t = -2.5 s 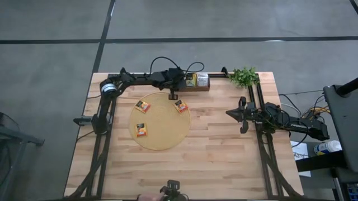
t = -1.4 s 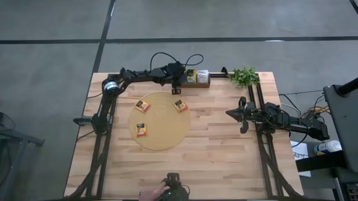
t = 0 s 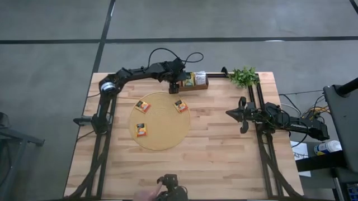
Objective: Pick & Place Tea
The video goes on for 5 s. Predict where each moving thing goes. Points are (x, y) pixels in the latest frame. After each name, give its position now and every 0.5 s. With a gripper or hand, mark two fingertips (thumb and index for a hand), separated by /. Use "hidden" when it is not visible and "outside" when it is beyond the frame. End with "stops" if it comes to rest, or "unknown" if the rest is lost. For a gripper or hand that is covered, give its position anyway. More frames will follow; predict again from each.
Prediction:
operator's hand: (164, 190)/(161, 182) (164, 190)/(161, 182) (165, 191)/(162, 182) (165, 191)/(162, 182) (164, 189)/(160, 180) (162, 188)/(158, 178) (163, 186)/(160, 176) (162, 186)/(158, 176) (156, 192)/(151, 182) (150, 197)/(146, 187) outside
robot's left gripper: (178, 75)/(179, 83) (177, 77)/(177, 85) (180, 74)/(180, 82) (178, 75)/(178, 83) (177, 74)/(177, 82) (176, 72)/(177, 80) (175, 70)/(177, 77) (175, 69)/(176, 76) (173, 63)/(176, 70) (167, 64)/(170, 72) (157, 81)/(160, 89)

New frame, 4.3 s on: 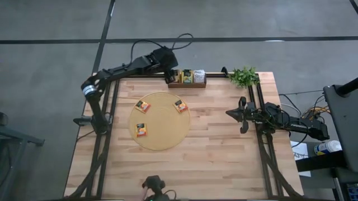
robot's left gripper: (170, 60)/(173, 68) (161, 72)/(164, 80) (152, 97)/(154, 105) (144, 122)/(145, 131) (144, 127)/(145, 135) (145, 130)/(146, 138) (147, 131)/(148, 139) (148, 134)/(148, 135) (159, 120)/(159, 121) (167, 96)/(167, 96) (175, 81)/(175, 81)

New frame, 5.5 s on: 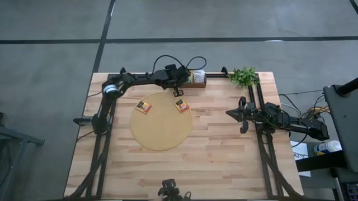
operator's hand: outside (163, 197)/(160, 189) (163, 193)/(159, 185) (161, 190)/(158, 181) (162, 188)/(159, 179) (162, 187)/(158, 177) outside outside outside outside outside
robot's left gripper: (179, 79)/(179, 79) (177, 77)/(177, 77) (177, 76)/(178, 80) (174, 70)/(176, 77) (175, 73)/(176, 80) (175, 67)/(177, 75) (174, 70)/(175, 77) (175, 74)/(176, 81) (166, 71)/(171, 77) (149, 82)/(155, 87) (144, 102)/(149, 107)

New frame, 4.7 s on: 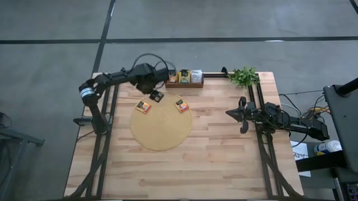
operator's hand: outside outside outside outside outside outside outside outside outside (156, 199)/(151, 195) (161, 193)/(156, 189)
robot's left gripper: (146, 91)/(152, 96) (145, 107)/(151, 112) (148, 105)/(154, 110) (146, 103)/(152, 107) (146, 103)/(152, 107) (146, 106)/(150, 109) (148, 107)/(148, 108) (155, 96)/(155, 96) (165, 79)/(165, 80) (172, 75)/(172, 76) (174, 77)/(174, 77)

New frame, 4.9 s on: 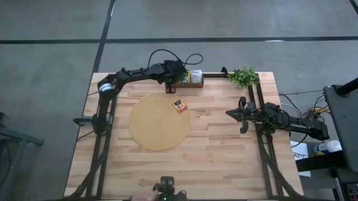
operator's hand: (161, 194)/(156, 190) (161, 189)/(156, 185) (161, 187)/(156, 182) (159, 188)/(154, 179) (159, 187)/(154, 177) (160, 186)/(156, 177) outside outside outside outside outside
robot's left gripper: (174, 77)/(174, 77) (174, 75)/(174, 75) (175, 73)/(175, 75) (172, 70)/(173, 77) (173, 71)/(174, 78) (172, 70)/(173, 77) (174, 67)/(175, 74) (175, 72)/(179, 79) (179, 93)/(184, 99) (180, 103)/(185, 109) (183, 104)/(187, 110)

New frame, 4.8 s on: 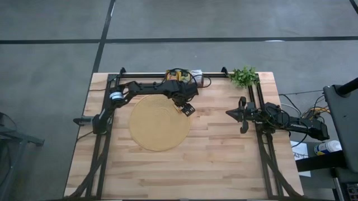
operator's hand: outside outside outside outside (166, 199)/(160, 196) (164, 195)/(158, 191) (164, 193)/(158, 187) (162, 193)/(157, 186) (161, 191)/(157, 183) (159, 190)/(154, 181) (158, 194)/(153, 186)
robot's left gripper: (183, 103)/(188, 109) (182, 106)/(186, 111) (183, 108)/(184, 108) (182, 88)/(182, 88) (174, 77)/(174, 77) (172, 79)/(172, 80) (173, 77)/(174, 83) (171, 72)/(172, 79) (172, 72)/(173, 79) (169, 70)/(170, 77) (174, 71)/(175, 79)

